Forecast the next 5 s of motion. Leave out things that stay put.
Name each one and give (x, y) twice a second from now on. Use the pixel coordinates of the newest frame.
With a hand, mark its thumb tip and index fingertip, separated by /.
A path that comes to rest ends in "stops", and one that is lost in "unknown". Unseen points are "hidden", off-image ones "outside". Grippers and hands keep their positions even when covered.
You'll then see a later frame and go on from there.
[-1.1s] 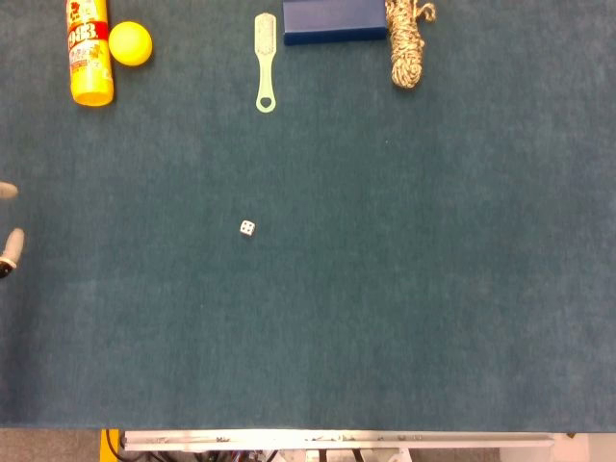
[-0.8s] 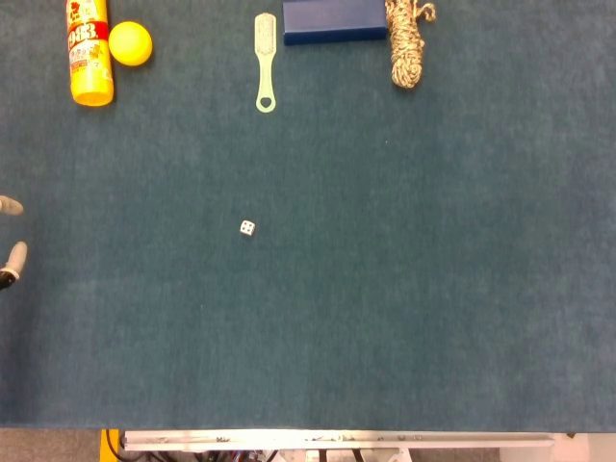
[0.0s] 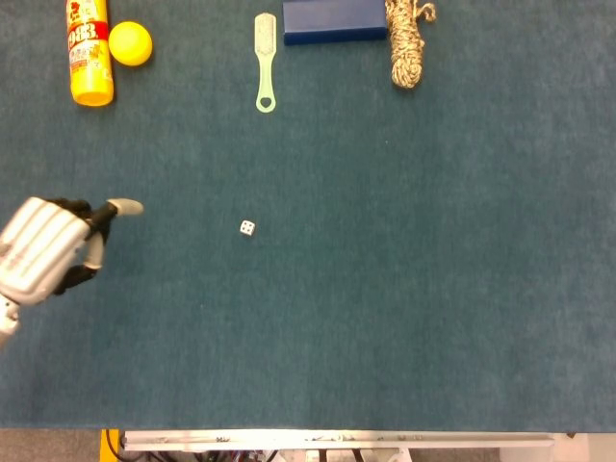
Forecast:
small white die: (247, 228) (247, 228) (247, 228) (247, 228) (247, 228) (247, 228) (249, 227) (251, 225) (252, 221) (254, 217) (254, 212)
five-fingered robot hand: (97, 237)/(141, 209) (144, 247)/(182, 234) (176, 254)/(208, 243) (197, 254)/(230, 242) (204, 254)/(237, 242) (208, 251)/(239, 240) (212, 248)/(242, 237) (217, 245)/(247, 234) (218, 239)/(248, 230) (220, 236)/(249, 225) (225, 233)/(253, 223)

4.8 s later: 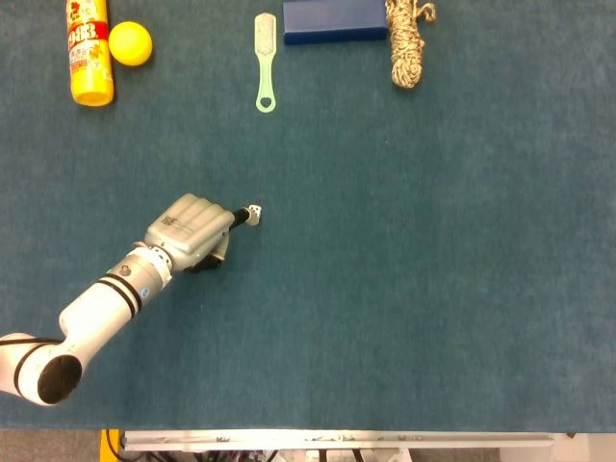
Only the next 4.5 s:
small white die: (254, 212) (254, 212) (254, 212) (253, 204) (252, 197) (251, 188) (253, 180) stops
five-fingered robot hand: (225, 232)/(253, 222) (224, 234)/(253, 225) (228, 231)/(256, 223) (226, 223)/(253, 215) (226, 218)/(252, 208) (227, 210)/(252, 198) (230, 203)/(254, 190) (217, 203)/(244, 181) (167, 212)/(194, 164) (102, 242)/(115, 156)

